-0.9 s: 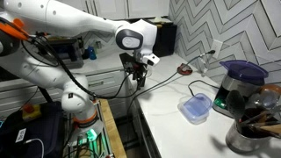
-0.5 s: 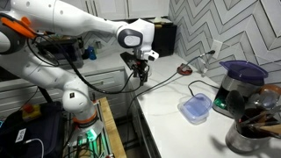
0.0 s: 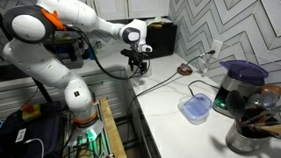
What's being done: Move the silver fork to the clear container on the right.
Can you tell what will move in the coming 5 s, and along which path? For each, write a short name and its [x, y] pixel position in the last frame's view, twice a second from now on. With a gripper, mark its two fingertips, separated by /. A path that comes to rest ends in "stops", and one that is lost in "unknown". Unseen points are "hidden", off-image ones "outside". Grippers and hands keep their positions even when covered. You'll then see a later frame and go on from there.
silver fork: [140, 72] [140, 72] [140, 72] [140, 72] [140, 72] [140, 72] [140, 66] [147, 61] [156, 62] [164, 64] [172, 70]
gripper: [141, 75]/[133, 72] [143, 72]/[133, 70] [145, 70]/[135, 68] [143, 69]/[136, 68] [142, 73]/[137, 72] [140, 73]/[139, 73] [142, 66]/[141, 66] [146, 64]/[145, 64] [158, 63]/[157, 63] [171, 66]/[170, 65] [182, 72]/[181, 72]

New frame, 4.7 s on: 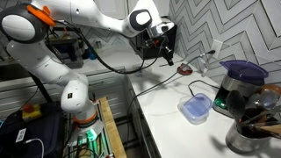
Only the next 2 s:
silver fork: [168, 65] [175, 76] [181, 87] [187, 97] [192, 100]
gripper: [172, 65]/[171, 65] [188, 84]/[187, 84] [190, 101]/[190, 101] [191, 98]/[191, 97] [195, 101]/[195, 100]

